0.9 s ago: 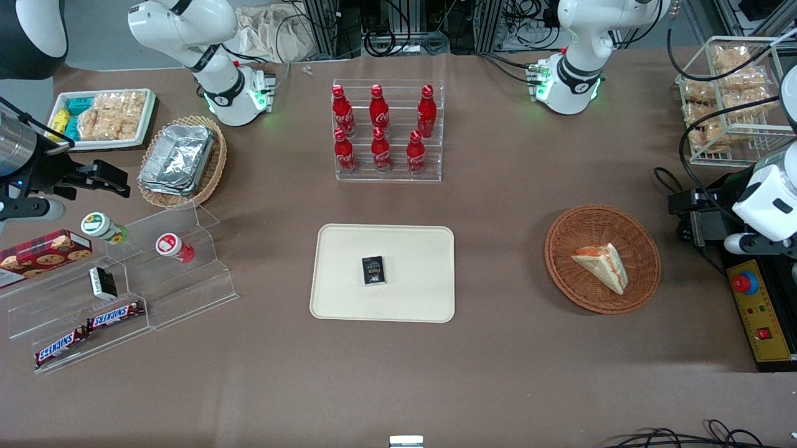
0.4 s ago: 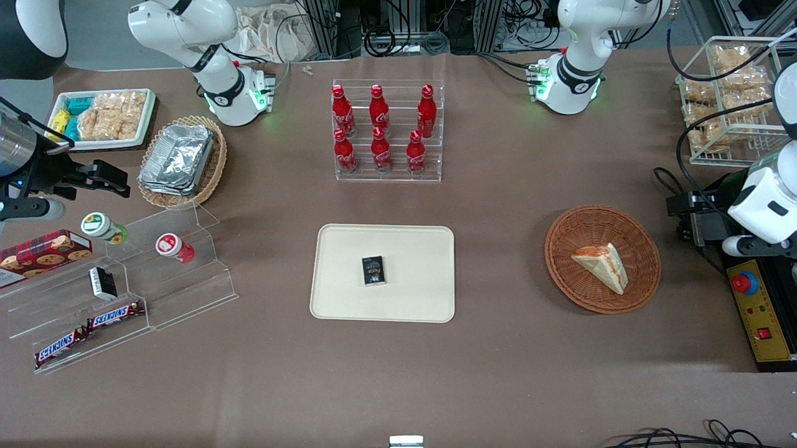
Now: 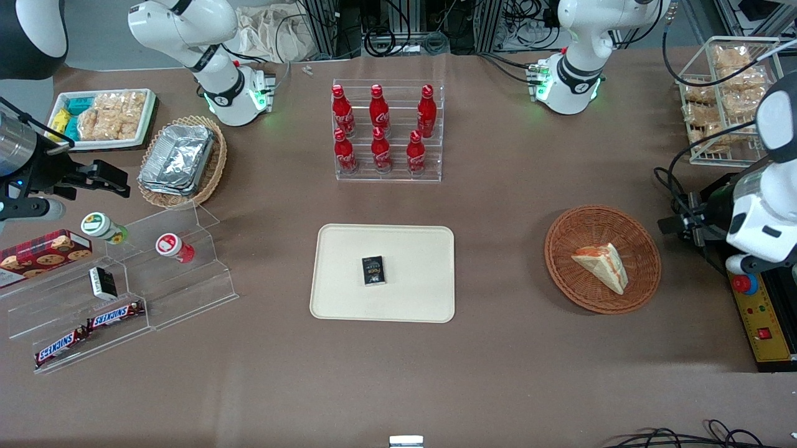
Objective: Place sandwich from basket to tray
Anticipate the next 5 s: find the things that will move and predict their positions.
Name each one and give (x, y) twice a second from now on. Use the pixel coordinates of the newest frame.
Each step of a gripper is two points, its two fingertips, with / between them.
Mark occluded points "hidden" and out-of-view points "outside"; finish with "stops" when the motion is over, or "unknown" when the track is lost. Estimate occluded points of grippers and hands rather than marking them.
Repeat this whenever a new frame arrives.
wrapped triangular sandwich: (603, 265) (603, 265) (603, 265) (603, 265) (603, 265) (609, 263) (623, 258) hidden hidden hidden hidden
gripper: (664, 233)/(707, 219) (638, 264)/(659, 235) (617, 269)/(633, 240) (609, 272)/(625, 243) (594, 278)/(606, 255) (599, 270)/(604, 259) (629, 256)/(634, 249) (551, 248)/(559, 244) (442, 251)/(450, 249) (432, 266)/(440, 265) (435, 276)/(443, 275)

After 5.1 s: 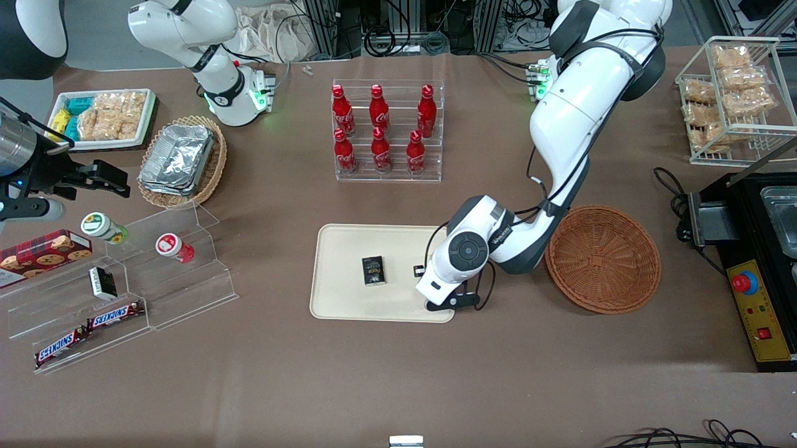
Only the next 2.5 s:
gripper: (430, 277)/(443, 275) (419, 287)/(452, 282) (475, 284)/(514, 273) (558, 270)/(600, 255) (620, 237)/(665, 227) (637, 227)/(682, 221)

